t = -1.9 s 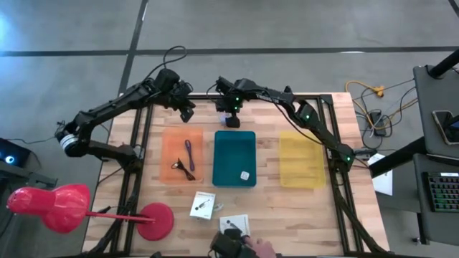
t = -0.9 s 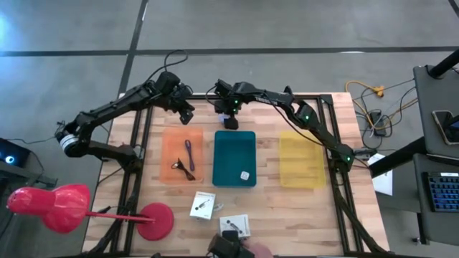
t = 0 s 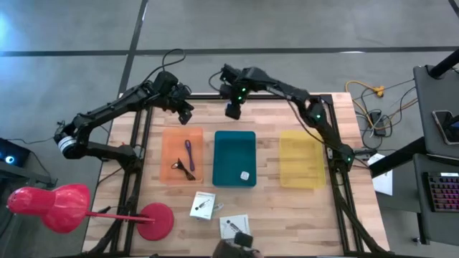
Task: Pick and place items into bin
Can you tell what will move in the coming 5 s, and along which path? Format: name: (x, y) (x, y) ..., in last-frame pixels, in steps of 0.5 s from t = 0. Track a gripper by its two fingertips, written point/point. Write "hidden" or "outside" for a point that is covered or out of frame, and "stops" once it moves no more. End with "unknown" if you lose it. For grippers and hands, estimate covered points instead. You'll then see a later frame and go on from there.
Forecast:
white product box: (203, 205) (203, 205) (203, 205) (203, 205) (203, 205) (203, 205) (203, 205) (203, 204) (204, 198) (206, 193) (206, 192)
robot's left gripper: (193, 108)/(193, 108) (193, 108)/(193, 108) (197, 131)/(197, 131) (198, 163)/(198, 163) (181, 195)/(181, 195) (183, 205)/(183, 205) (188, 210)/(188, 210) (192, 213)/(192, 213) (196, 214)/(196, 214) (196, 213)/(196, 213) (195, 202)/(195, 202)
robot's right gripper: (229, 112)/(231, 106) (241, 150)/(241, 141) (251, 159)/(250, 145) (255, 185)/(251, 171) (233, 208)/(230, 194) (223, 218)/(218, 205) (210, 220)/(206, 208) (210, 219)/(206, 207) (207, 208)/(205, 200) (213, 198)/(213, 198) (217, 203)/(217, 203)

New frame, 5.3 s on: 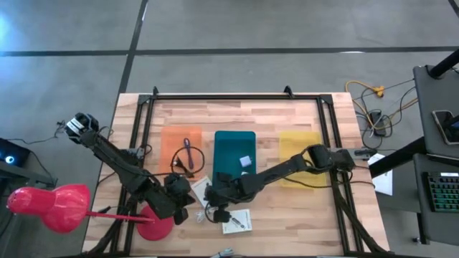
white product box: (206, 192) (207, 193) (214, 200) (214, 201) (215, 201) (216, 203) stops
coiled white cable: (207, 213) (207, 213) hidden (219, 224) stops
robot's left gripper: (194, 202)/(194, 202) (192, 205)/(192, 205) (192, 202)/(192, 202) (204, 207)/(204, 207) (207, 207)/(207, 207) (207, 207)/(207, 207) (207, 208)/(207, 208) (201, 211)/(201, 212) (201, 239)/(201, 244) (215, 249)/(216, 255) (217, 255)/outside
robot's right gripper: (213, 200)/(213, 200) (216, 204)/(216, 204) (227, 209)/(227, 209) (229, 200)/(229, 200) (230, 199)/(230, 199) (225, 203)/(225, 203) (225, 205)/(225, 205) (243, 232)/(241, 229) (242, 226)/(240, 213) (262, 224)/(261, 212) (269, 227)/(268, 214)

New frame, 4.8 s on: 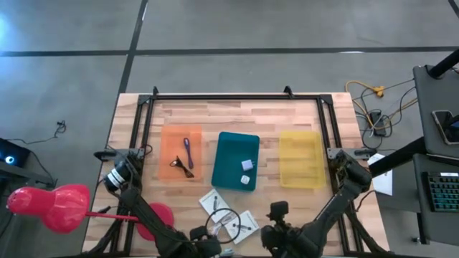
coiled light blue cable: (222, 254) (222, 254) hidden (217, 237) (217, 237) (217, 237) (215, 234) (185, 163) (184, 154) (191, 161) (191, 161)
robot's left gripper: (218, 255)/outside outside (215, 245)/(217, 251) (216, 245)/(218, 250) (211, 238)/(214, 247) (208, 236)/(210, 244) (209, 239)/(209, 239) (177, 155)/(177, 155) (187, 155)/(193, 158) (211, 228)/(215, 235) (213, 226)/(218, 232)
robot's right gripper: (267, 228)/(267, 215) (270, 225)/(270, 212) (270, 224)/(271, 212) (270, 224)/(271, 212) (270, 223)/(272, 211) (270, 223)/(272, 211) (272, 221)/(274, 210) (274, 211)/(280, 202) (270, 203)/(275, 193) (280, 207)/(283, 196) (284, 213)/(287, 203)

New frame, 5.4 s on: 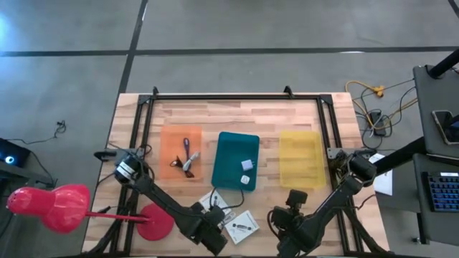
white product box: (242, 227) (244, 229) (245, 229) (245, 229) (245, 229) (245, 229) (244, 229) (242, 228) (241, 227) (237, 227) (232, 226)
coiled white cable: (223, 224) (211, 196) (200, 176) (189, 161) (186, 161) (186, 164) stops
robot's left gripper: (212, 225)/(215, 228) (212, 225)/(212, 225) (173, 154)/(173, 154) (191, 155)/(196, 158) (232, 211)/(232, 211) (236, 224)/(236, 224) (232, 227)/(232, 227) (234, 232)/(234, 232) (236, 226)/(236, 226) (230, 221)/(230, 221) (228, 222)/(228, 222)
robot's right gripper: (284, 213)/(287, 203) (282, 211)/(285, 201) (279, 209)/(284, 199) (283, 222)/(284, 210) (270, 233)/(269, 224) (265, 242)/(265, 242) (257, 241)/(257, 241) (248, 231)/(248, 231) (258, 233)/(258, 233) (252, 230)/(252, 230) (247, 225)/(247, 225)

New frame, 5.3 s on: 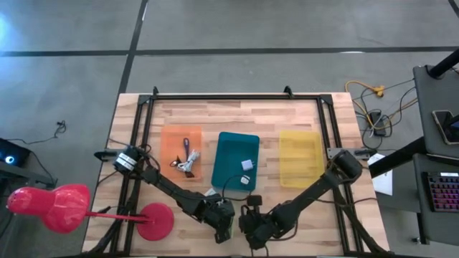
white product box: (229, 226) (231, 226) (232, 227) (233, 227) (234, 228) (235, 229) (238, 229) (242, 228) (245, 227) (248, 227) (249, 228)
robot's left gripper: (229, 222)/(229, 222) (232, 222)/(232, 222) (233, 222)/(233, 222) (232, 223)/(232, 223) (232, 223)/(232, 223) (233, 224)/(233, 224) (237, 224)/(237, 224) (238, 222)/(238, 222) (239, 222)/(239, 222) (241, 219)/(241, 219) (242, 217)/(242, 217)
robot's right gripper: (244, 221)/(244, 220) (246, 224)/(241, 217) (239, 222)/(235, 215) (240, 221)/(235, 217) (240, 221)/(234, 217) (240, 221)/(234, 217) (240, 222)/(234, 218) (240, 221)/(235, 217) (246, 220)/(241, 216) (247, 219)/(241, 216) (249, 224)/(243, 221)

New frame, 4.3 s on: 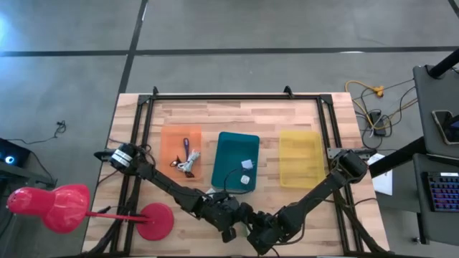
white product box: (247, 227) (249, 228) (250, 228) (255, 220) (287, 179) hidden (295, 158) (295, 167) (293, 183) (295, 179) (297, 175)
yellow bin: (302, 159) (302, 159) (302, 159) (302, 159) (302, 159) (302, 159) (302, 159) (299, 165) (291, 181) (296, 174) (300, 166)
robot's left gripper: (240, 220)/(240, 220) (242, 218)/(242, 218) (241, 217)/(241, 217) (241, 217)/(241, 217) (243, 215)/(243, 215) (244, 215)/(244, 215) (244, 216)/(244, 216) (207, 206)/(207, 206) stops
robot's right gripper: (246, 219)/(241, 216) (247, 220)/(241, 217) (250, 225)/(244, 221) (253, 223)/(252, 222) (290, 186)/(290, 185) (297, 157)/(298, 157) (297, 155)/(302, 158) (287, 186)/(293, 181) (269, 210)/(272, 205) (291, 193)/(294, 188) (261, 221)/(262, 219)

